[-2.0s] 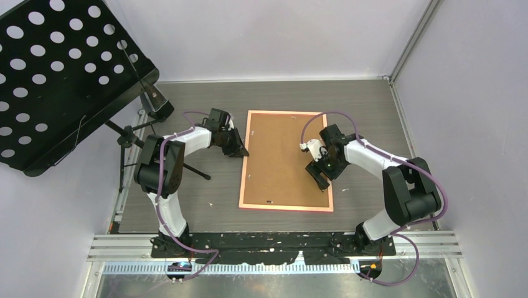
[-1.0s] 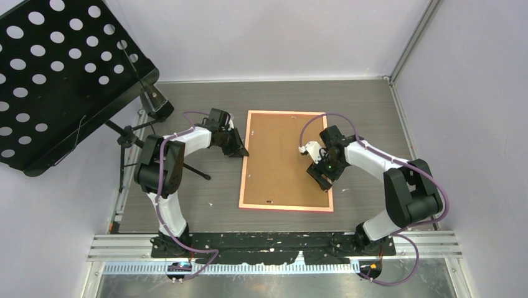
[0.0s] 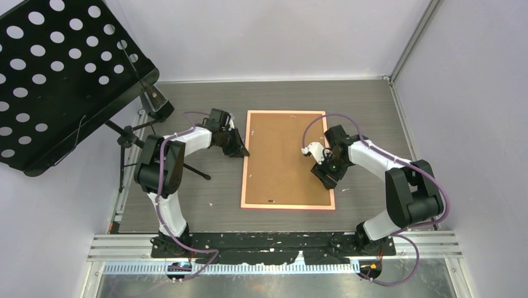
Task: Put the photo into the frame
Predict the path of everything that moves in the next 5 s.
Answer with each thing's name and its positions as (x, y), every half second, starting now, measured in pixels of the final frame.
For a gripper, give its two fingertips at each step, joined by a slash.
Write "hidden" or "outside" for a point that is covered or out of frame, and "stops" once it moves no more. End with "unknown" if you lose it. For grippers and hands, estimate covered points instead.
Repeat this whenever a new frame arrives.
wooden picture frame: (287, 159) (287, 158) (287, 158) (286, 158) (286, 158) (290, 162) (294, 166) (298, 170) stops
robot's left gripper: (245, 155)/(247, 154) (245, 155)/(247, 154) (245, 155)/(247, 154) (245, 155)/(247, 154) (245, 155)/(247, 154) (240, 151)/(252, 148) (247, 147)/(259, 146) (248, 149)/(260, 149) (250, 148)/(258, 148) stops
robot's right gripper: (328, 188)/(334, 177) (329, 184)/(340, 173) (323, 168)/(335, 162) (320, 160)/(329, 158) (326, 158)/(329, 158) (331, 160)/(334, 159) (336, 165)/(339, 164) stops

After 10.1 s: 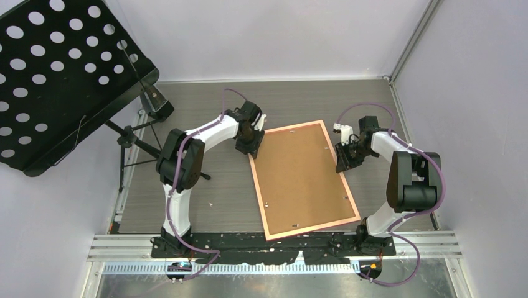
wooden picture frame: (299, 178) (299, 177) (299, 177) (299, 177) (299, 177) (299, 177) (299, 177) (297, 176) (293, 174) (293, 171) (296, 164)
robot's left gripper: (248, 154)/(255, 157) (249, 154)/(255, 157) (250, 152)/(255, 155) (249, 149)/(259, 155) (249, 151)/(257, 156) (250, 152)/(256, 156) (250, 150)/(256, 155) (245, 151)/(256, 158) (239, 150)/(250, 155) (238, 151)/(250, 156) (239, 145)/(251, 148)
robot's right gripper: (337, 171)/(340, 169) (337, 171)/(340, 169) (338, 171)/(341, 169) (339, 171)/(341, 169) (338, 171)/(341, 169) (338, 171)/(341, 169) (339, 171)/(342, 169) (336, 169)/(339, 168) (330, 165)/(333, 164) (330, 161)/(333, 162) (339, 155)/(342, 156)

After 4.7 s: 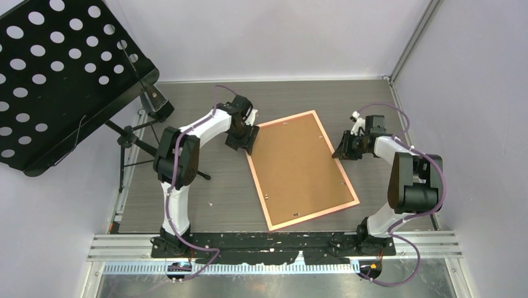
robot's left gripper: (238, 150)/(250, 153) (243, 138)/(255, 141) (253, 130)/(264, 133) (252, 133)/(262, 136) (254, 132)/(261, 135) (256, 133)/(259, 134) (254, 132)/(262, 135) (255, 132)/(263, 135) (256, 131)/(260, 133) (256, 131)/(259, 133) (252, 131)/(263, 136)

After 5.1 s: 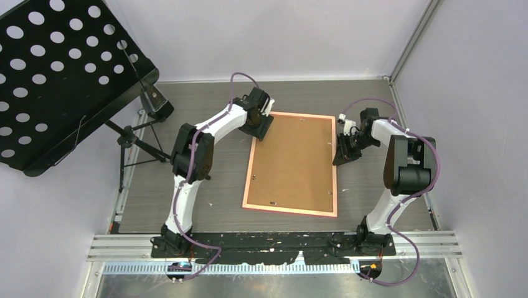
robot's left gripper: (250, 134)/(261, 139) (244, 152)/(257, 158) (242, 171)/(255, 177) (246, 169)/(258, 175) (247, 170)/(258, 176) (246, 171)/(257, 177) (246, 172)/(255, 177) stops

